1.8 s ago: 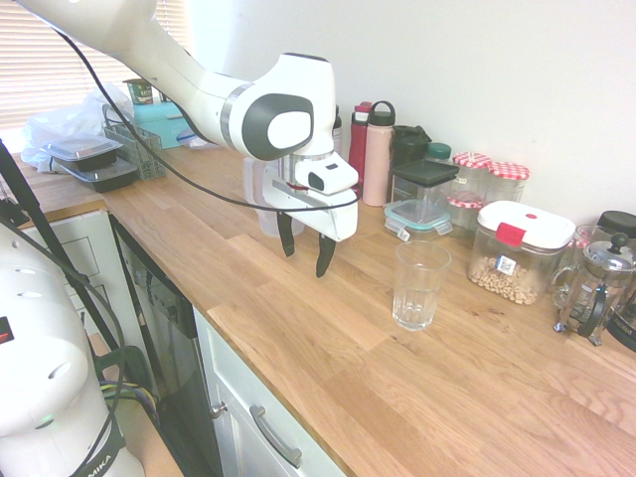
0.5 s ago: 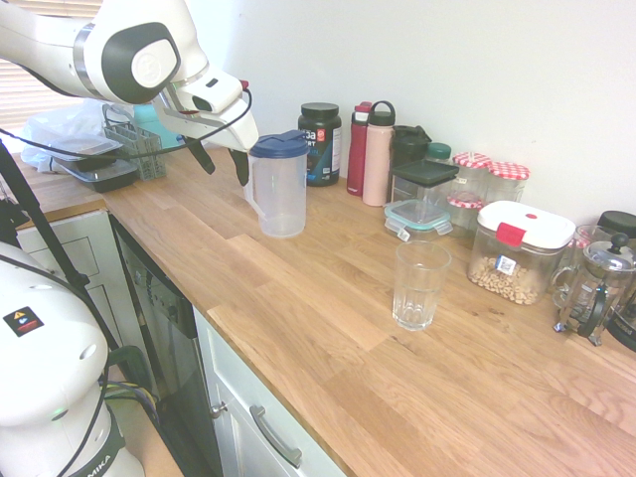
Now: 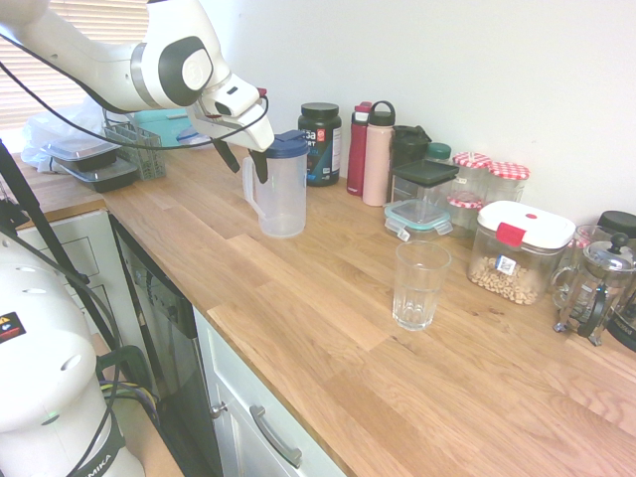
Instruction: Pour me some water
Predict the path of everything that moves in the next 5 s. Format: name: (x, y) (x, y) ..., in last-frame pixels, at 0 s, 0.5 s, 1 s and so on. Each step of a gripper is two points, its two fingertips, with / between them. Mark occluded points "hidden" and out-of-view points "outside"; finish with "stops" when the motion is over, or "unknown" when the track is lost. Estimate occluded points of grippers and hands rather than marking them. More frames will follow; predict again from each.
clear pitcher with blue lid: (278, 184) (278, 184) (278, 184) (277, 183) (276, 181) (304, 211) (332, 240) (389, 281) (446, 290) (456, 271) (448, 281)
gripper: (264, 175)/(237, 166) (265, 178)/(246, 171) (266, 180)/(252, 174) (260, 178)/(258, 177) (250, 166)/(248, 166) (247, 146)/(244, 145) (285, 180)/(280, 179) (370, 265)/(363, 264) (465, 224)/(458, 225) (450, 210)/(443, 211) (439, 222)/(433, 223)

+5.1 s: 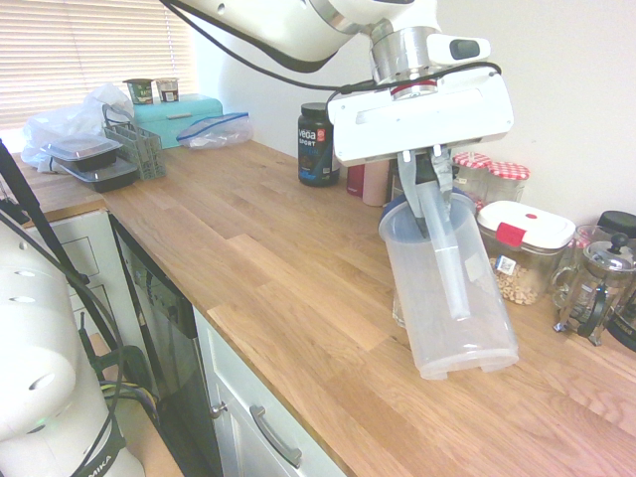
clear pitcher with blue lid: (447, 282) (442, 287) (449, 289) (443, 271) (420, 284) (367, 292) (293, 233) (283, 212) (272, 191) (264, 176) (265, 180)
gripper: (437, 221)/(431, 222) (430, 226)/(424, 227) (438, 231)/(433, 232) (445, 227)/(438, 227) (407, 253)/(401, 252) (341, 265)/(337, 263) (263, 210)/(259, 209) (235, 155)/(233, 154) (247, 162)/(245, 161) (239, 166)/(237, 165) (242, 177)/(240, 176)

